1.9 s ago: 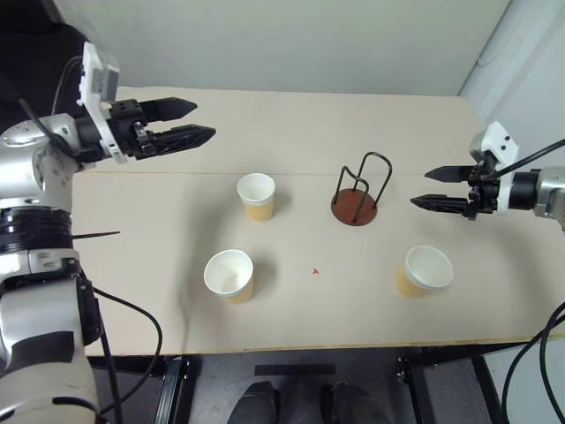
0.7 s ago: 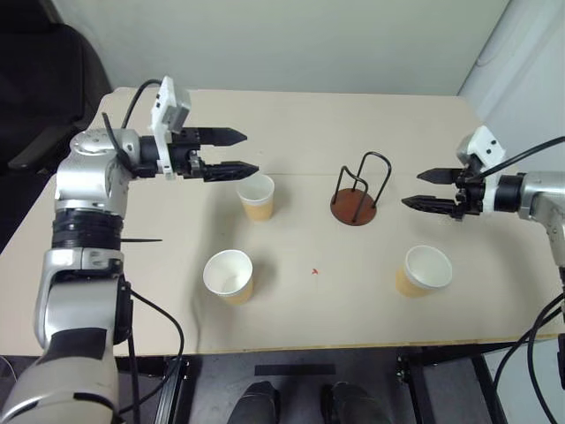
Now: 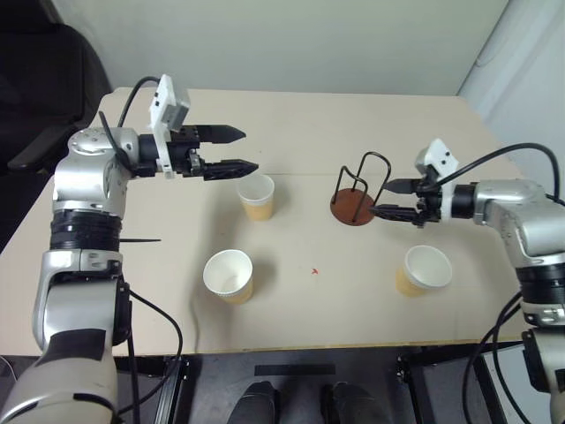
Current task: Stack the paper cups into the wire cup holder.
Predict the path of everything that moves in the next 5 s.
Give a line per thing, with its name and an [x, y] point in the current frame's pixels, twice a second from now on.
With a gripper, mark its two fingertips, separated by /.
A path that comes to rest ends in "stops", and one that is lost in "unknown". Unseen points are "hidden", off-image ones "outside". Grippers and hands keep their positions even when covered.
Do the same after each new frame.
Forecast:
black wire cup holder with wooden base: [359, 192] [359, 192] [361, 187] [361, 191] [355, 208] [331, 227] [322, 232] stops
left gripper: [246, 134]/[260, 166] [245, 132]/[258, 164] [244, 135]/[255, 167] [249, 171]/[249, 205] [253, 181]/[250, 217] [251, 189]/[245, 226] [253, 193]/[246, 230] [257, 189]/[252, 224] [257, 178]/[254, 213] [249, 170]/[245, 208] [246, 175]/[237, 214]
right gripper: [381, 186]/[368, 209] [374, 180]/[360, 204] [369, 186]/[365, 193] [370, 191]/[368, 197] [367, 208]/[365, 214] [345, 226]/[343, 233] [340, 229]/[336, 250] [359, 205]/[350, 233] [389, 186]/[379, 218] [383, 183]/[374, 222] [374, 185]/[368, 225]

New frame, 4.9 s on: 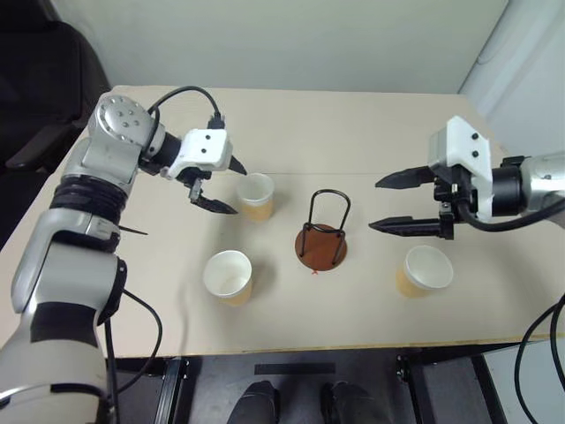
tan paper cup: [257, 196] [257, 196] [257, 196] [257, 196] [252, 193] [250, 186] [256, 167] [288, 167] [310, 175] [316, 184] [326, 197]
left gripper: [247, 174]/[238, 213] [241, 180]/[230, 217] [242, 180]/[227, 216] [245, 177]/[230, 212] [246, 185]/[236, 209] [243, 189]/[238, 201] [248, 176]/[246, 183] [275, 172]/[274, 183] [293, 178]/[293, 190] [300, 186]/[299, 197] [311, 190]/[307, 204]
right gripper: [374, 185]/[368, 225] [374, 186]/[369, 227] [376, 186]/[371, 227] [379, 186]/[373, 226] [379, 188]/[373, 227] [379, 188]/[375, 227] [385, 198]/[380, 235] [380, 192]/[377, 232] [377, 189]/[374, 230] stops

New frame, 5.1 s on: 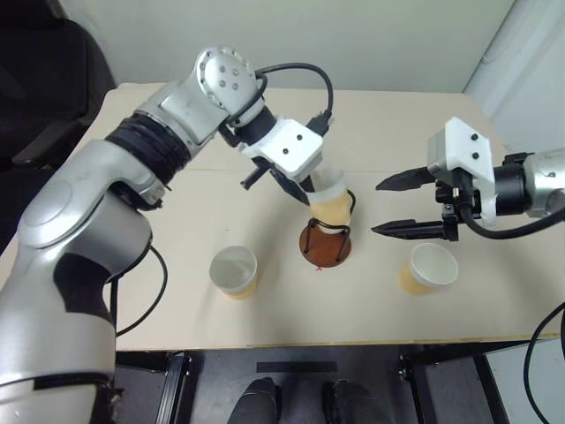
tan paper cup: [328, 200] [330, 221] stops
tan paper cup: [425, 270] [425, 270] [425, 270] [425, 270] [425, 270] [425, 270] [421, 245] [417, 219] [399, 179] [370, 175] [350, 183]
left gripper: [314, 191]/[310, 206] [328, 173]/[298, 211] [304, 106]/[292, 159] [289, 150]/[274, 199] [290, 151]/[276, 199] [289, 154]/[274, 202] [283, 157]/[269, 205] [278, 160]/[264, 208] [272, 167]/[260, 212] [266, 161]/[256, 206] [262, 154]/[254, 199]
right gripper: [375, 188]/[371, 229] [375, 189]/[371, 230] [384, 196]/[378, 236] [398, 221]/[395, 262] [418, 258]/[419, 299] [431, 257]/[433, 294] [427, 242]/[426, 267] [424, 227]/[419, 240] [408, 191]/[401, 202] [382, 184]/[376, 197] [362, 191]/[358, 205]

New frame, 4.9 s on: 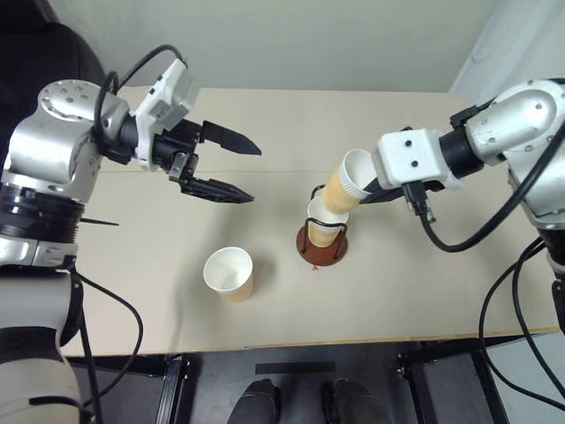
tan paper cup: [351, 181] [345, 193] [334, 208] [326, 216] stops
left gripper: [262, 154]/[254, 199] [261, 156]/[254, 200] [261, 159]/[255, 203] [257, 187]/[243, 233] [253, 216]/[231, 263] [256, 213]/[233, 260] [254, 214]/[231, 263] [243, 232]/[213, 283] [239, 243]/[203, 293] [240, 248]/[203, 294] [239, 254]/[201, 298]
right gripper: [363, 189]/[358, 202] [357, 201]/[355, 214] [338, 200]/[340, 218] [327, 182]/[330, 208] [334, 178]/[334, 205] [338, 182]/[337, 210] [341, 188]/[340, 217] [344, 193]/[343, 220] [346, 193]/[346, 221] [350, 187]/[351, 216] [355, 184]/[357, 210]

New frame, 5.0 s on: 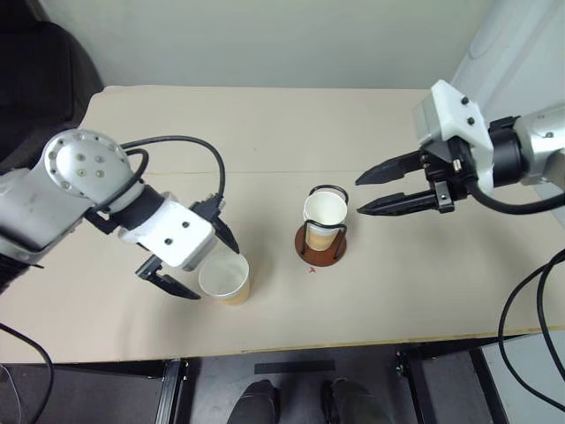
tan paper cup: [225, 277] [225, 277] [225, 277] [231, 268] [243, 249] [258, 214] [287, 179] [310, 169] [320, 177] [324, 185] [327, 192]
left gripper: [239, 254]/[201, 298] [231, 257]/[193, 299] [232, 263]/[199, 297] [227, 268]/[214, 285] [229, 257]/[227, 266] [242, 221]/[243, 232] [269, 185]/[271, 197] [292, 174]/[295, 187] [302, 181]/[303, 194] [309, 188]/[306, 201] [317, 193]/[310, 208]
right gripper: [355, 184]/[357, 210] [356, 183]/[357, 210] [357, 183]/[358, 211] [358, 190]/[360, 217] [352, 192]/[355, 221] [345, 189]/[348, 219] [343, 188]/[344, 218] [343, 189]/[344, 218] [344, 190]/[345, 219] stops

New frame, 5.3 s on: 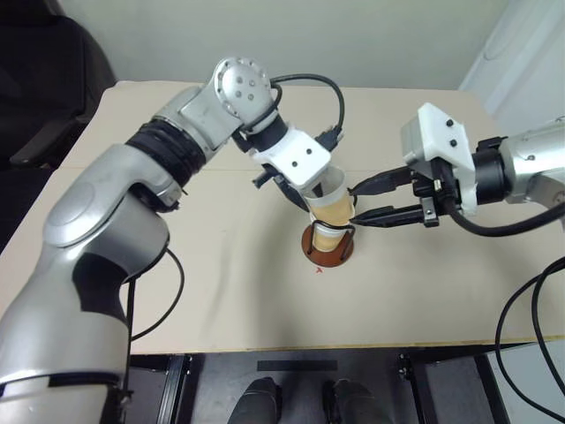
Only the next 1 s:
tan paper cup: [329, 196] [328, 204] [326, 210]
left gripper: [321, 196]/[312, 213] [328, 156]/[311, 187] [322, 122]/[310, 162]

